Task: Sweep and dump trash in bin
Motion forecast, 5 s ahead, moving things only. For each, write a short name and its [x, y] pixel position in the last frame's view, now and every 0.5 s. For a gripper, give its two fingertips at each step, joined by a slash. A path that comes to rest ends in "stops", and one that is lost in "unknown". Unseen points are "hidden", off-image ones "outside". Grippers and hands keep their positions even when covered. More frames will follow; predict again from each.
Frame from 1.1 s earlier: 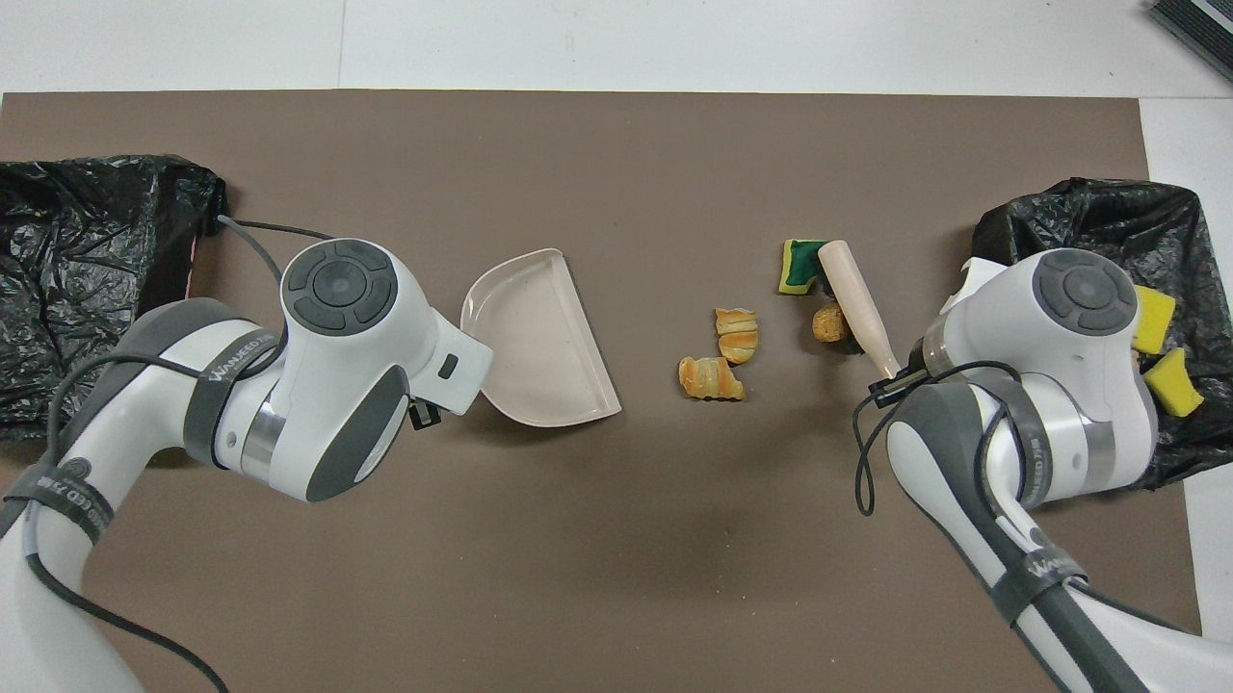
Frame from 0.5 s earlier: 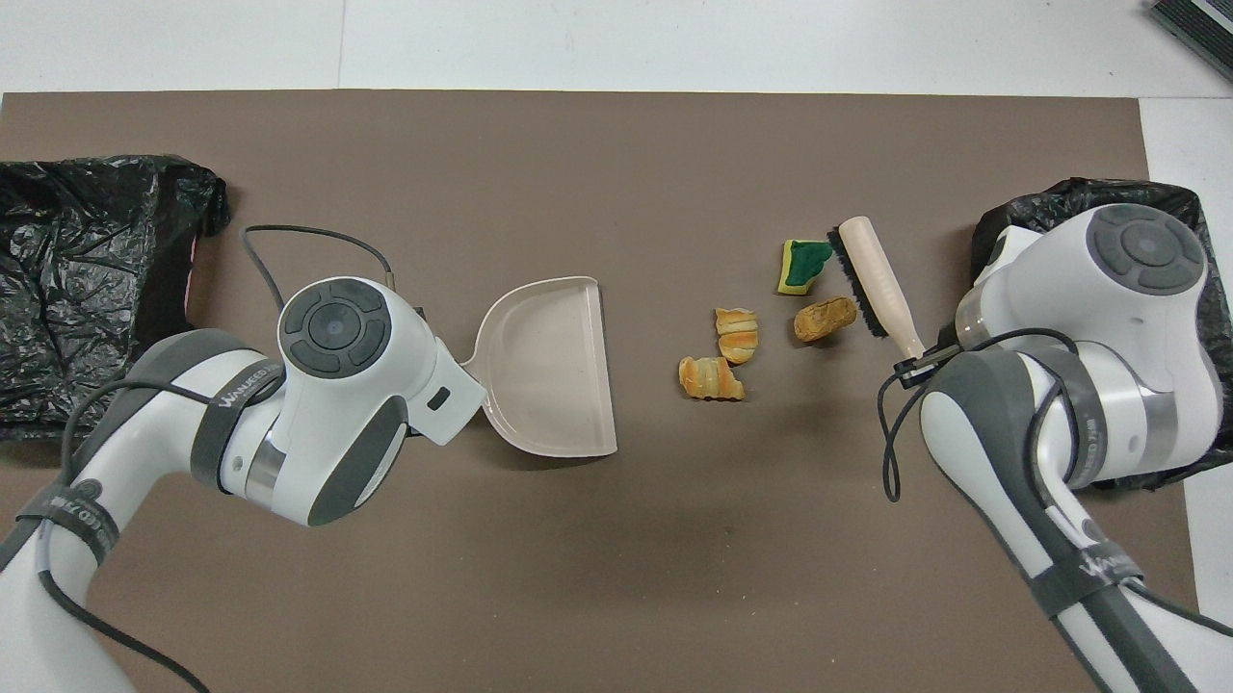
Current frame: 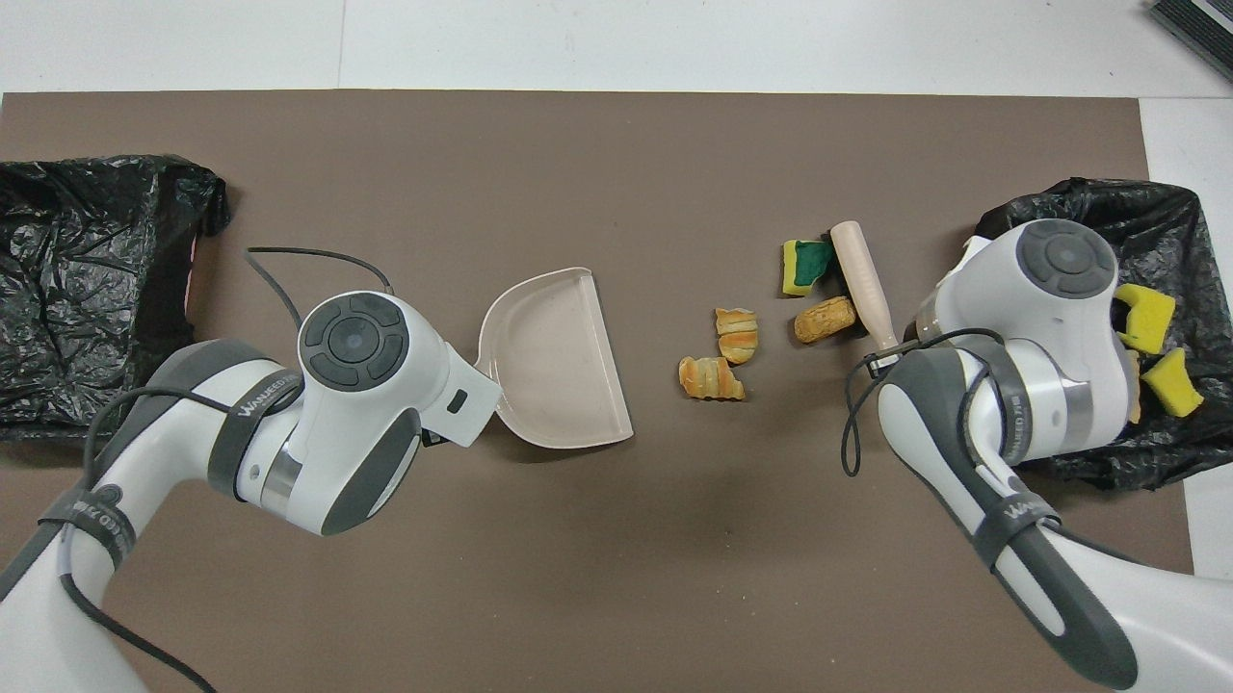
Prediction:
beige dustpan: [520, 368] [537, 366] [548, 376] [527, 375] [493, 360] [371, 304] [153, 272] [40, 271] [11, 270] [8, 245] [19, 257]
beige hand brush: [884, 341] [804, 361] [687, 416] [647, 440] [730, 416] [687, 454] [598, 551] [592, 555] stops
green and yellow sponge: [803, 266] [748, 286] [629, 331] [567, 336] [538, 320] [423, 268] [217, 233] [64, 229] [37, 242] [76, 237] [78, 234]
short striped croissant: [736, 335] [716, 337] [586, 355] [525, 361] [489, 343] [368, 287] [157, 253] [35, 243] hidden [19, 281] hidden
long striped croissant: [711, 379] [692, 381] [606, 413] [558, 426] [514, 408] [392, 361] [185, 336] [48, 336] [18, 351] [31, 352] [28, 352]
golden brown bread roll: [825, 320] [758, 351] [637, 381] [568, 388] [532, 372] [411, 322] [204, 293] [60, 291] [41, 304] [79, 298] [85, 297]
robot's left gripper: [436, 395]/[430, 371] [456, 413]/[446, 390] [464, 422]/[455, 398] [448, 412]/[442, 388] [405, 386]/[401, 362] [262, 321]/[260, 293] [22, 297]/[18, 267] outside outside outside outside
robot's right gripper: [905, 365]/[887, 371] [822, 389]/[804, 394] [708, 447]/[690, 451] [655, 481]/[636, 486] [749, 456]/[729, 459] [701, 501]/[680, 503] [614, 600]/[593, 603] [612, 594]/[592, 595] [642, 564]/[576, 566] [766, 446]/[678, 459] [948, 345]/[858, 373]

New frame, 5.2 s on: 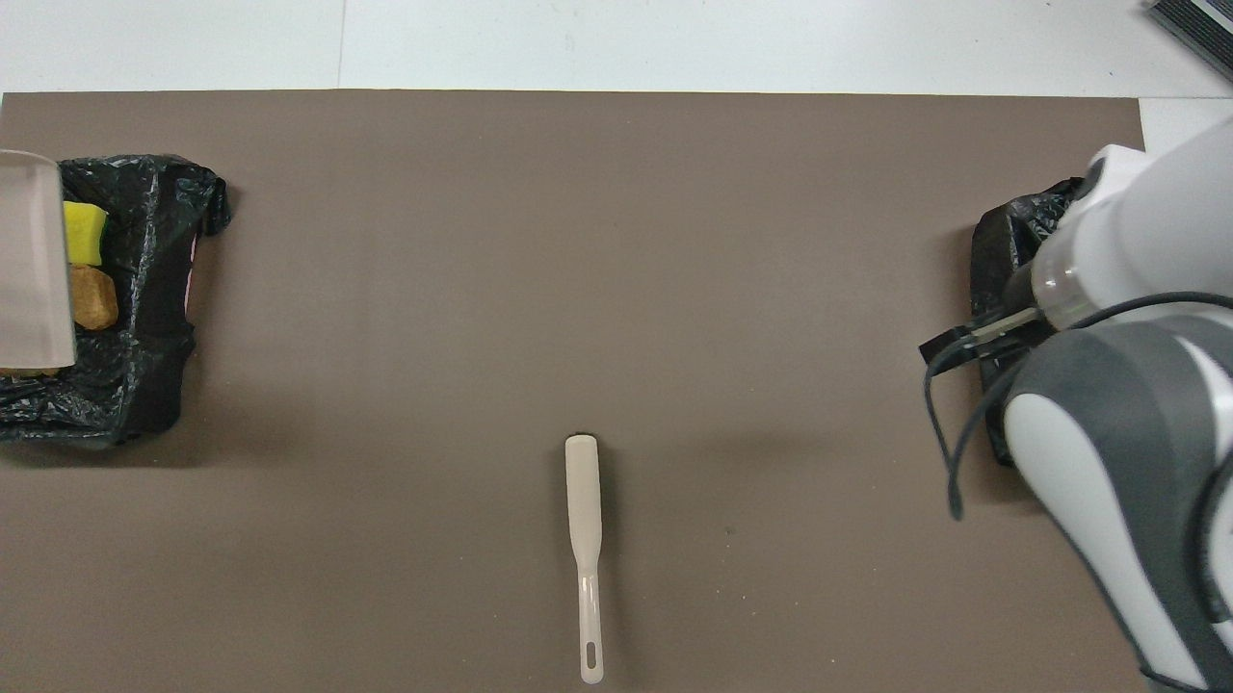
beige dustpan: [23, 262] [195, 253] [366, 245] [502, 253] [570, 280] [599, 314] stops
robot's left gripper: outside [12, 278]/[7, 249] [268, 297]/[255, 274] [460, 329]/[438, 315] [558, 351]/[532, 347] [605, 373]/[581, 372] [610, 361]/[566, 361] [553, 352]/[484, 351] [364, 343]/[273, 336] [172, 350]/[61, 335] [93, 320]/outside
robot's right gripper: [1027, 324]/[937, 357] [1161, 321]/[1055, 344] [1148, 344]/[1041, 366] [1168, 346]/[1060, 364] [1194, 343]/[1085, 349] [1190, 325]/[1081, 321] [1179, 319]/[1072, 313] stops

